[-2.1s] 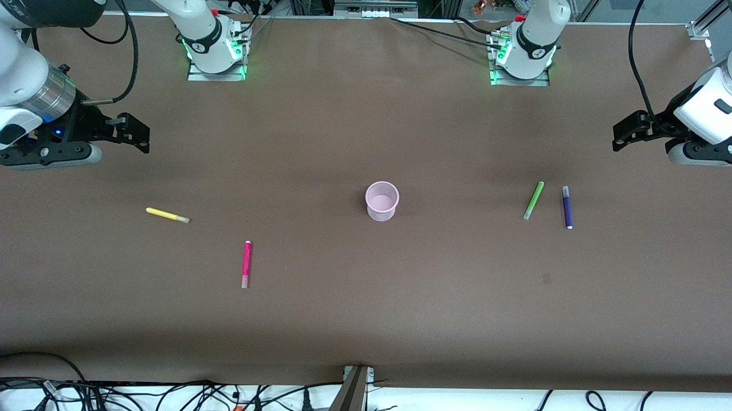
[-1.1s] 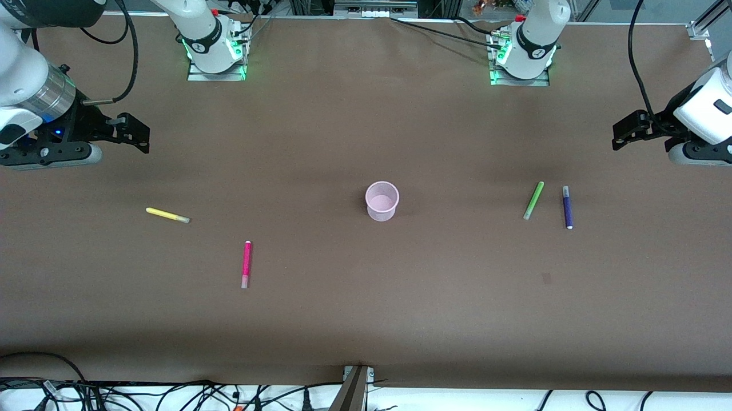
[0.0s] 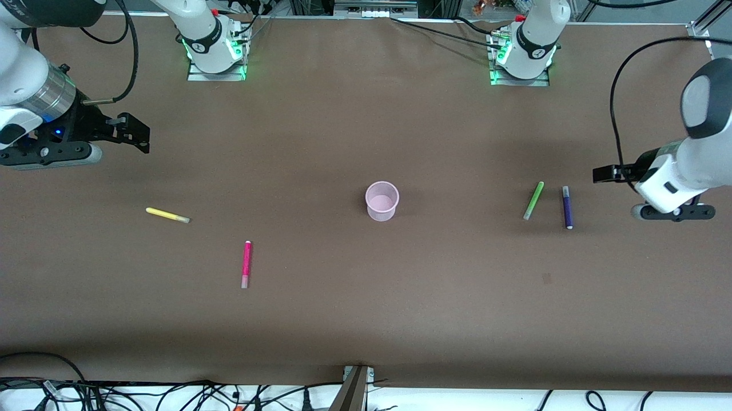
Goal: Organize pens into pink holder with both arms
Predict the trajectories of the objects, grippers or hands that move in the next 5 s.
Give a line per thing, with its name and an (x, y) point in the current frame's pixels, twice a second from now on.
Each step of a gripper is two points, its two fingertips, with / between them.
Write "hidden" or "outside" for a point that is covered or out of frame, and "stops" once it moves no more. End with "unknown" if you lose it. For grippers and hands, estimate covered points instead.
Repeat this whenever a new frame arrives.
purple pen: (567, 208) (567, 208) (567, 208) (567, 208) (567, 208) (571, 204) (580, 198) (586, 193) hidden hidden (381, 207)
robot's left gripper: (596, 177)/(636, 177) (568, 197)/(603, 198) (558, 217)/(591, 222) (556, 219)/(584, 224) (559, 220)/(572, 222) (562, 221)/(568, 222) (579, 218)/(586, 220) (567, 211)/(573, 213) (479, 202)/(485, 206) (412, 217)/(416, 224) (356, 206)/(359, 212)
robot's right gripper: (98, 154)/(145, 150) (98, 154)/(145, 150) (99, 154)/(146, 150) (99, 154)/(146, 150) (109, 154)/(155, 148) (107, 155)/(154, 150) (105, 159)/(153, 154) (108, 163)/(155, 158) (135, 185)/(179, 178) (178, 217)/(214, 210) (214, 234)/(246, 233)

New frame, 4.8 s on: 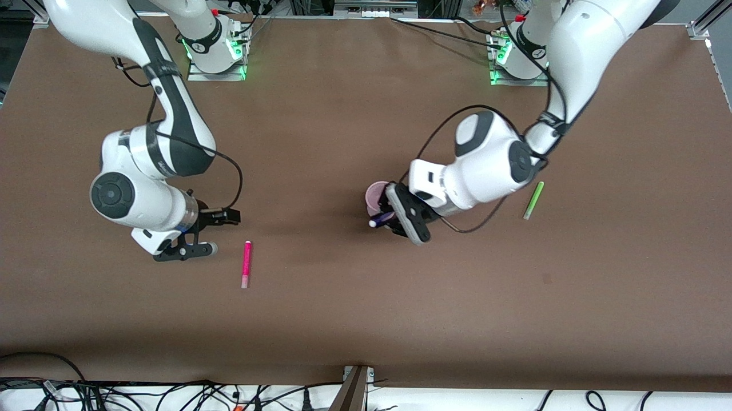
purple pen: (390, 215) (368, 194) (370, 195) (374, 198) (375, 199) (377, 201) stops
pink pen: (246, 264) (246, 264) (246, 264) (246, 264) (244, 265) (244, 265) (244, 265) (245, 261) (263, 242) (295, 220) (336, 198)
robot's left gripper: (372, 217)/(376, 223) (352, 196)/(356, 202) (356, 196)/(359, 202) (363, 200)/(365, 206) (364, 199)/(366, 206) (361, 188)/(367, 211) (372, 180)/(383, 213) (407, 162)/(423, 195) (517, 144)/(544, 173) (608, 138)/(655, 158) (638, 132)/(690, 131)
robot's right gripper: (201, 226)/(235, 223) (229, 242)/(258, 242) (237, 248)/(256, 249) (241, 248)/(251, 248) (243, 248)/(248, 249) (243, 248)/(248, 249) (243, 248)/(248, 249) (244, 245)/(250, 246) (265, 223)/(270, 224) (289, 203)/(294, 205) (345, 175)/(349, 179)

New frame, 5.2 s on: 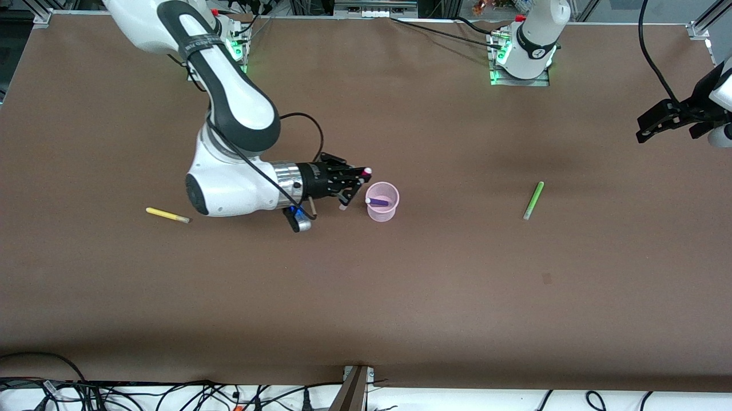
pink pen: (355, 190) (397, 188) (397, 189) (395, 192) (392, 195) (386, 199) stops
robot's left gripper: (639, 138)/(688, 134) (626, 138)/(675, 135) stops
robot's right gripper: (366, 172)/(369, 177) (411, 172)/(413, 178) (409, 174)/(411, 180) (407, 178)/(408, 183) (404, 183)/(405, 189) (393, 178)/(401, 206) (371, 185)/(384, 213) (304, 186)/(327, 207) (221, 167)/(252, 177) (158, 148)/(198, 147) (137, 146)/(181, 143)

